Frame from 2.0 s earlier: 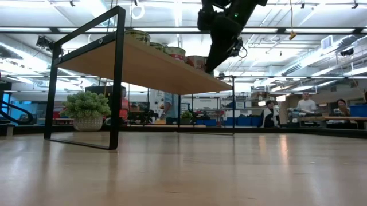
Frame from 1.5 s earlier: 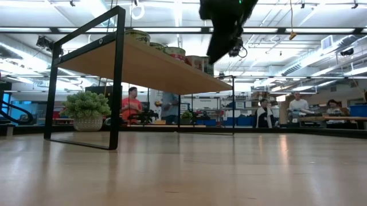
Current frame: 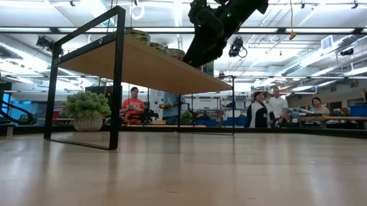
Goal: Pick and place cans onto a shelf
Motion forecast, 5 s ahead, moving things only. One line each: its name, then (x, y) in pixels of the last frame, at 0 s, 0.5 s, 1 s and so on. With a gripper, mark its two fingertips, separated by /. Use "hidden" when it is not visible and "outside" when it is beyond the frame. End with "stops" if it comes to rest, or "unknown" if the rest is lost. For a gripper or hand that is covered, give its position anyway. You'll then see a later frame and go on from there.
teal can: hidden hidden hidden hidden hidden hidden hidden (21, 17) (49, 11) (97, 0) hidden
robot's left gripper: outside outside outside outside outside outside outside outside outside (89, 13)/outside outside
robot's right gripper: (183, 62)/(190, 68) (198, 42)/(204, 54) (205, 27)/(208, 39) (207, 25)/(208, 39) (208, 20)/(208, 37) (209, 18)/(209, 35) (208, 22)/(208, 37) (210, 18)/(206, 33) (208, 12)/(207, 29) (222, 22)/(222, 36) (240, 11)/(240, 24)

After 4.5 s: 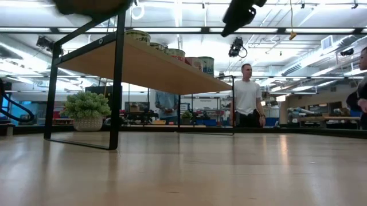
teal can: (97, 0) hidden (171, 15) (166, 35) (163, 44) (161, 50) (163, 51) (163, 51) (162, 51) (158, 53) (156, 54)
robot's left gripper: (89, 13)/outside outside (173, 28)/(172, 10) (170, 48)/(157, 38) (171, 47)/(148, 40) (170, 59)/(146, 51) (175, 60)/(147, 53) (179, 50)/(153, 46) (198, 44)/(178, 43) (183, 54)/(160, 57) (181, 53)/(161, 58)
robot's right gripper: (222, 22)/(222, 36) (240, 11)/(240, 24) (240, 8)/(240, 20) outside/(234, 14) outside/(230, 10) outside/(225, 10) stops

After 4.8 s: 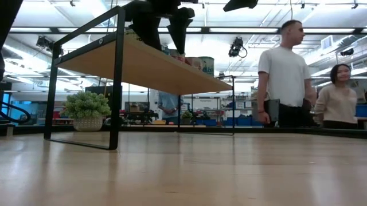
robot's left gripper: (182, 54)/(160, 59) (180, 35)/(163, 36) outside outside outside (109, 36)/(109, 36) (105, 61)/(105, 61) (95, 60)/(95, 60) (91, 47)/(91, 47) (90, 38)/(90, 36) (90, 38)/(90, 36)
robot's right gripper: outside/(224, 9) outside/(229, 7) outside/(248, 0) outside/(268, 14) (280, 2)/(277, 10) (282, 33)/(281, 34) (292, 64)/(292, 64) (283, 69)/(283, 69) (282, 74)/(282, 74) (285, 74)/(286, 77) (284, 74)/(285, 77)

